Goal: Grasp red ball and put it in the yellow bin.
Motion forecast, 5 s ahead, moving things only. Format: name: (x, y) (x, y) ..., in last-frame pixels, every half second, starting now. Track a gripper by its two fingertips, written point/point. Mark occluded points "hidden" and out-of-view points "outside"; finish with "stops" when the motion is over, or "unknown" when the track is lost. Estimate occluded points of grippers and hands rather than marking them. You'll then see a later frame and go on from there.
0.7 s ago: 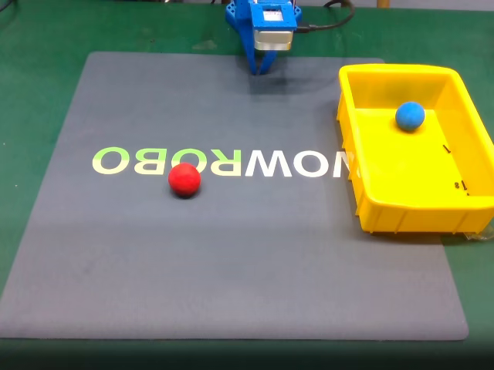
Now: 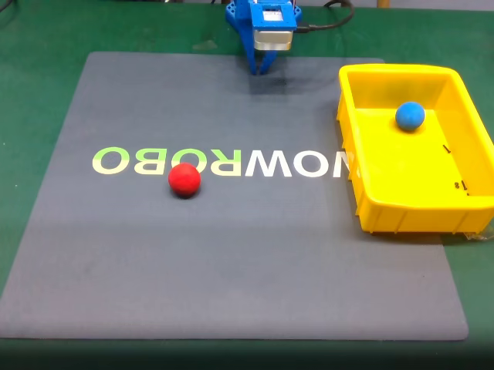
red ball: (184, 180) (184, 180) (184, 180) (184, 180) (184, 180) (184, 180) (184, 180) (183, 179) (179, 179) (176, 175) (211, 143)
blue robot gripper: (254, 74)/(262, 73) (254, 74)/(262, 73) (254, 74)/(262, 73) (251, 74)/(273, 74) (216, 55)/(264, 62) (179, 64)/(245, 77) (159, 119)/(224, 132) (154, 157)/(212, 168) (158, 178)/(198, 186) (161, 192)/(187, 198) (197, 160)/(223, 165)

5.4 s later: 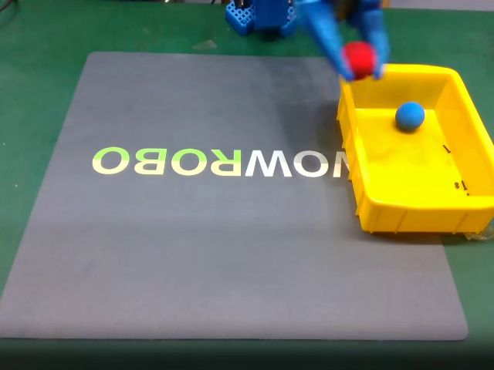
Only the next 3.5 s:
red ball: (358, 59) (435, 47) (427, 200) (415, 135) (436, 142) (442, 143) stops
blue robot gripper: (350, 79)/(378, 78) (431, 69)/(454, 61) (430, 69)/(480, 44) (418, 54)/(469, 31) (322, 42)/(345, 36) (276, 59)/(285, 58) (272, 65)/(280, 65) (267, 72)/(275, 71)

